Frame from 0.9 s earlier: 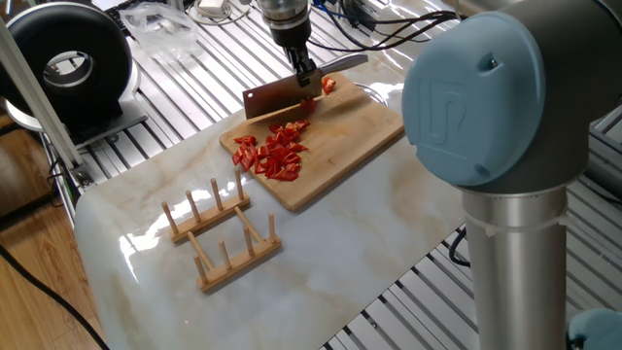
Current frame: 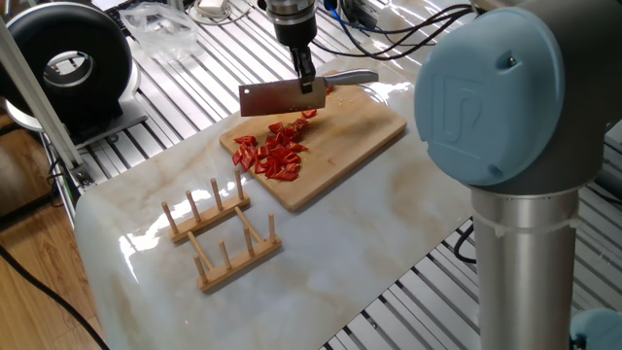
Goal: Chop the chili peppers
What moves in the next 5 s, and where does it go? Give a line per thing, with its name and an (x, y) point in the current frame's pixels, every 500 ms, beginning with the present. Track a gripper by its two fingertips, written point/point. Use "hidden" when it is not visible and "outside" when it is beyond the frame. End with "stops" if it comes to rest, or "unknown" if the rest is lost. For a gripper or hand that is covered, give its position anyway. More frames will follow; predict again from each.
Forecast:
steel cleaver: (299, 93) (298, 92) (297, 91) (292, 93) (285, 98) (277, 101) (278, 94) (286, 82) (293, 69) (293, 70) (289, 75)
red chili piece: (309, 112) (309, 112) (309, 112) (307, 116) (302, 122) stops
gripper: (306, 92)/(306, 91) (306, 85)/(306, 85) (301, 90)/(301, 90) (298, 95)/(298, 94) (290, 99)/(290, 99) (281, 104)/(281, 104) (277, 100)/(277, 99) (287, 75)/(288, 74) (295, 67)/(296, 66) (297, 68)/(298, 68) (290, 77)/(291, 76)

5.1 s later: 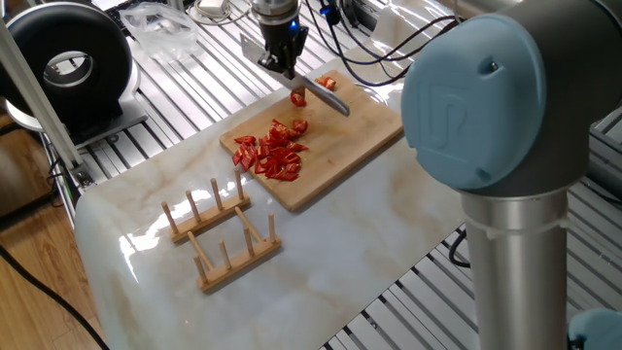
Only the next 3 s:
steel cleaver: (288, 76) (279, 85) (270, 93) (272, 92) (283, 84) (302, 84) (314, 87)
red chili piece: (297, 99) (287, 110) (277, 121) stops
gripper: (289, 78)/(289, 78) (280, 85)/(280, 85) (270, 95)/(271, 94) (272, 93)/(273, 93) (282, 85)/(283, 85) (298, 80)/(299, 80) (312, 84)/(313, 84)

